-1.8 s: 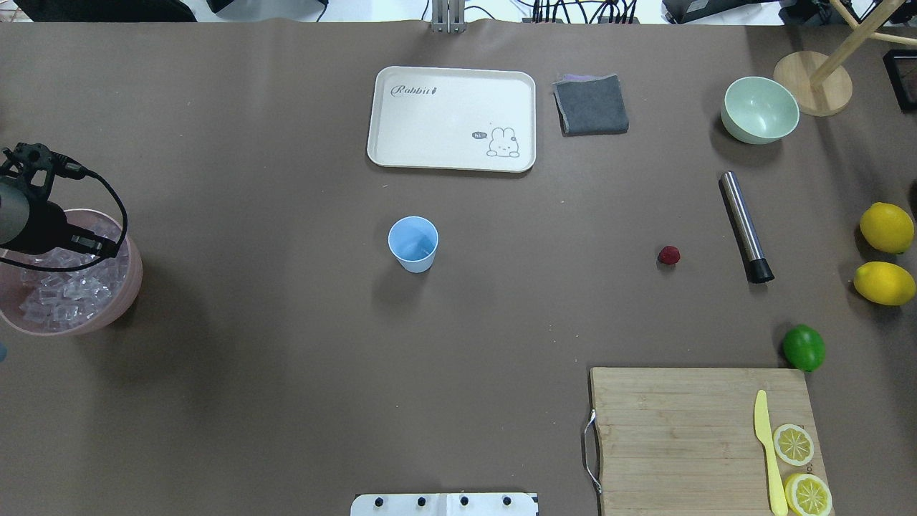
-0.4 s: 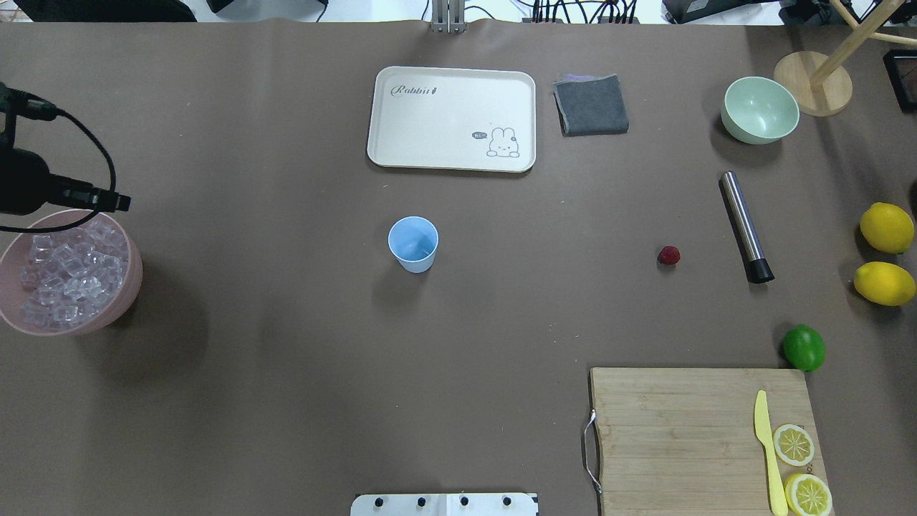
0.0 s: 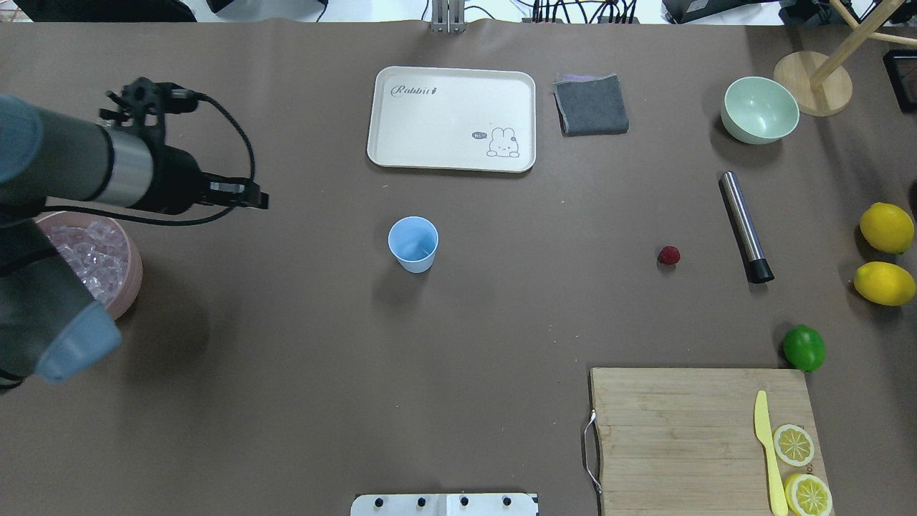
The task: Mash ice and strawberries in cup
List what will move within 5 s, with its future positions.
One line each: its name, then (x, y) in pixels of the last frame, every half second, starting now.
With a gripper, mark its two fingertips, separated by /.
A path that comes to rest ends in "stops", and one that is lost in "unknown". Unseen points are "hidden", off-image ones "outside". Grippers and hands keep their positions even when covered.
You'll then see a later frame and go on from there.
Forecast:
clear ice cube: (262, 204) (362, 231) (426, 249) (422, 249) (415, 249) stops
robot's left gripper: (253, 201)/(268, 202) (387, 229)/(402, 229) (417, 246)/(432, 246) (409, 245)/(425, 246) (404, 239)/(421, 240) (368, 228)/(420, 229) (222, 228)/(283, 228) (47, 232)/(116, 227) (11, 248)/(76, 240) (20, 259)/(80, 248) (46, 262)/(97, 254)

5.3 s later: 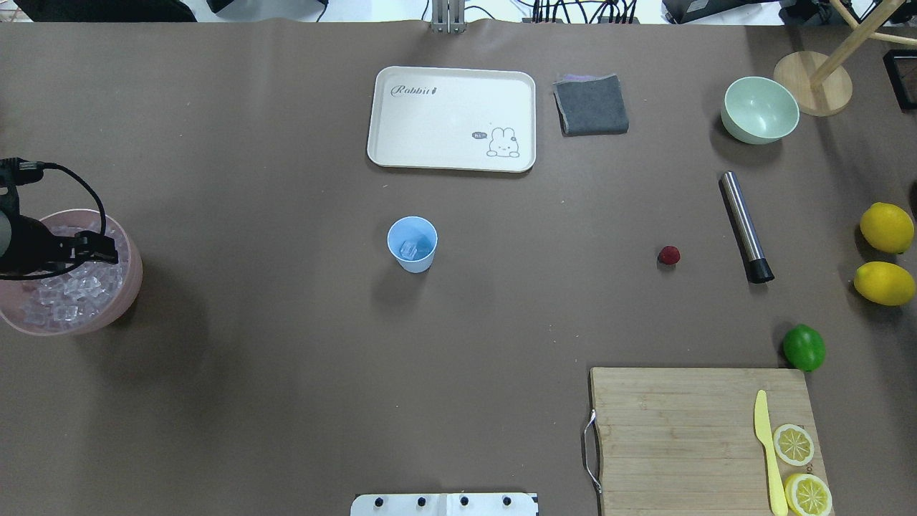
clear ice cube: (95, 285) (95, 285) (95, 285) (94, 286) (93, 287) (76, 269) (88, 220) (158, 168) (317, 191) (400, 231) (412, 238)
robot's left gripper: (65, 265)/(114, 257) (64, 272)/(113, 266) (60, 281)/(109, 275) (59, 284)/(108, 277) (66, 285)/(105, 280) (68, 274)/(96, 271) (31, 219)/(60, 215) (150, 156)/(176, 150) (322, 189)/(348, 182) (383, 230)/(410, 227) (397, 240)/(423, 236)

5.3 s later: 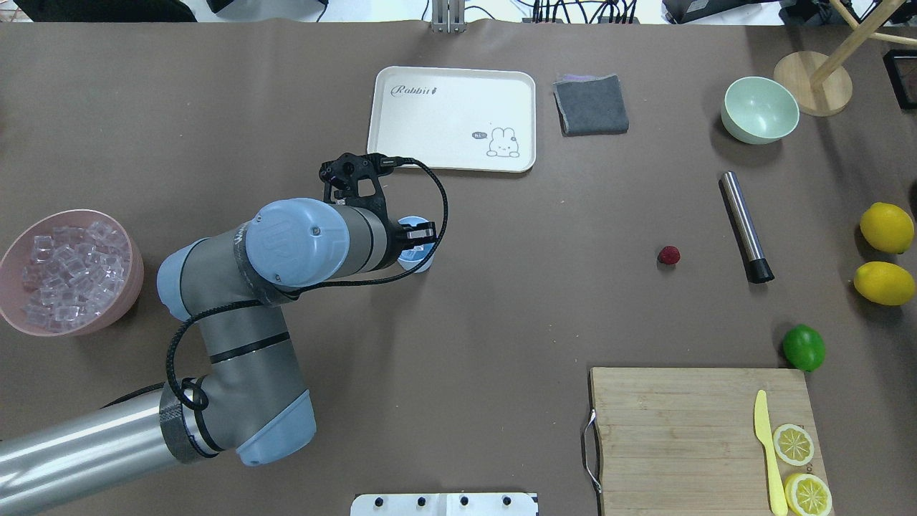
red strawberry: (669, 255) (669, 255) (669, 255) (669, 255) (669, 255) (669, 255) (669, 255) (669, 255) (660, 242) (592, 182) hidden
robot's left gripper: (396, 240)/(422, 236) (380, 232)/(428, 225) (317, 183)/(372, 178) (127, 132)/(186, 133) (13, 113)/(76, 113) (12, 108)/(75, 108) (12, 107)/(75, 107) (12, 106)/(75, 106) (11, 107)/(74, 107) (6, 110)/(69, 109) (6, 114)/(69, 112)
robot's right gripper: outside outside outside (818, 134)/(871, 139) (692, 196)/(743, 190) (647, 235)/(694, 226) (646, 249)/(692, 239) (653, 252)/(686, 245) (651, 243)/(664, 240) (593, 174)/(607, 171) (463, 161)/(478, 158)

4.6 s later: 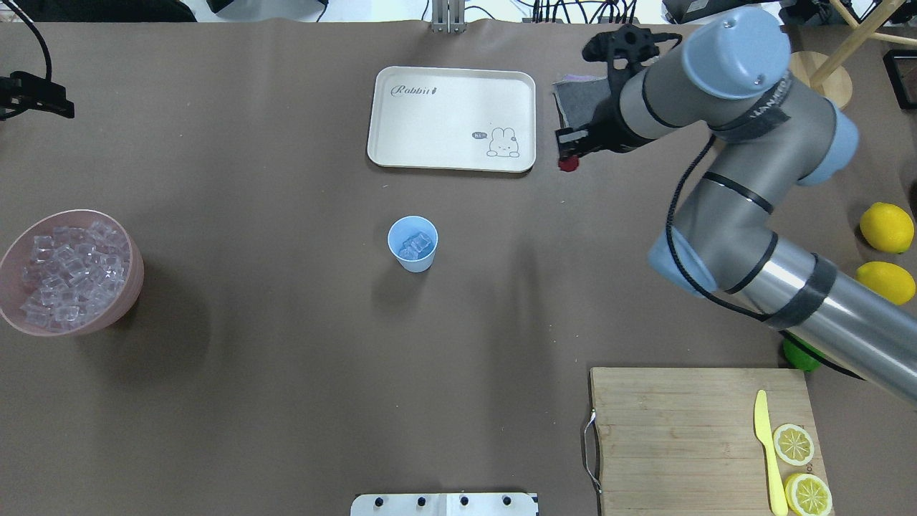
red strawberry: (569, 162) hidden hidden hidden hidden hidden hidden hidden (420, 249) stops
robot's left gripper: (6, 111)/(69, 110) (6, 115)/(69, 113) (5, 117)/(68, 115) (7, 115)/(69, 113) (14, 110)/(76, 107) (17, 107)/(79, 105) (18, 106)/(80, 104) (17, 107)/(79, 105) (18, 107)/(80, 105) (21, 102)/(83, 101) (38, 107)/(98, 108)
robot's right gripper: (561, 158)/(575, 155) (436, 177)/(452, 174) (399, 206)/(415, 202) (392, 216)/(407, 212) (392, 217)/(407, 213) (396, 219)/(410, 215) (400, 223)/(415, 220) (385, 230)/(430, 221) (464, 164)/(522, 158) (640, 139)/(695, 129) (706, 169)/(756, 163)

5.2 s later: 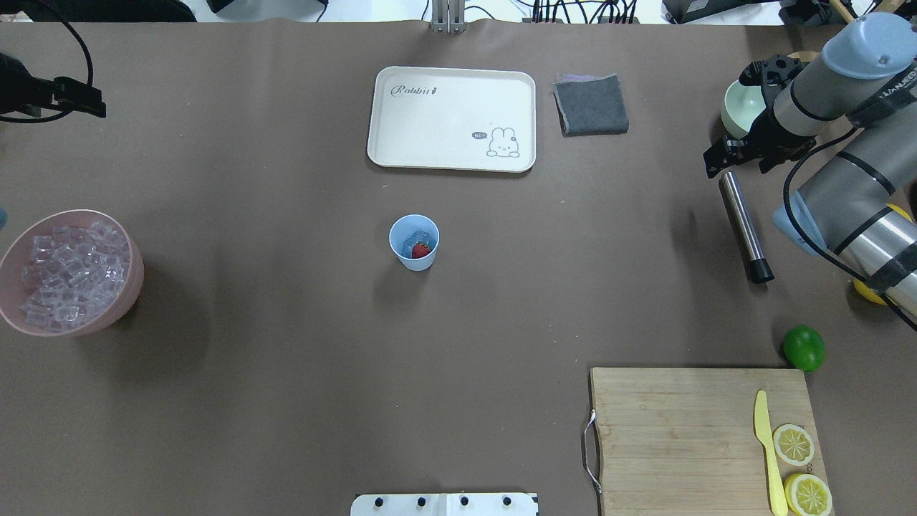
steel muddler with black tip: (745, 226) (745, 226) (745, 226) (745, 226) (744, 222) (735, 194) (694, 144) (650, 102) (582, 103) (522, 104) (464, 122)
robot's left gripper: (41, 109)/(101, 110) (42, 109)/(103, 111) (43, 110)/(104, 112) (44, 109)/(105, 112) (44, 109)/(105, 111) (42, 113)/(103, 115) (42, 112)/(103, 114) (41, 112)/(102, 114) (27, 102)/(89, 102) (2, 133)/(64, 131) outside/(33, 167)
robot's right gripper: (708, 176)/(757, 171) (706, 188)/(753, 183) (702, 195)/(748, 189) (710, 200)/(743, 196) (714, 200)/(736, 197) (710, 162)/(724, 161) (671, 103)/(687, 101) (615, 52)/(631, 49) (550, 61)/(565, 56) (485, 59)/(501, 54) (442, 60)/(459, 54)

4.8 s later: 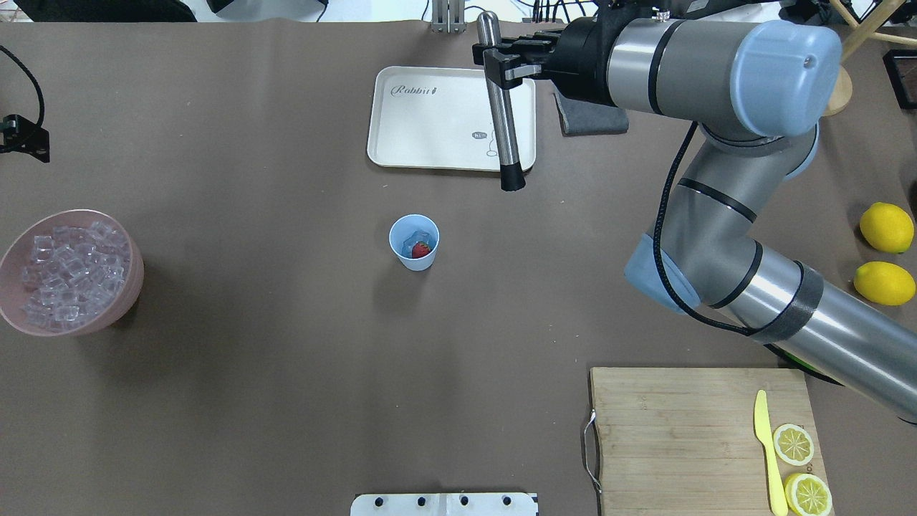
steel muddler with black tip: (500, 100) (428, 144) (413, 154) (415, 150) (407, 153) (402, 166) (393, 176) (390, 183) (394, 185) (399, 188) (401, 189)
robot's left gripper: outside/(43, 157) outside/(29, 170) stops
robot's right gripper: (470, 52)/(486, 46) (394, 104)/(412, 97) (391, 101)/(409, 96) (396, 107)/(413, 103) (384, 104)/(402, 99) (385, 136)/(402, 130) (380, 159)/(397, 153) (358, 121)/(377, 115) (364, 117)/(383, 111) (376, 138)/(393, 132) (373, 149)/(390, 143)

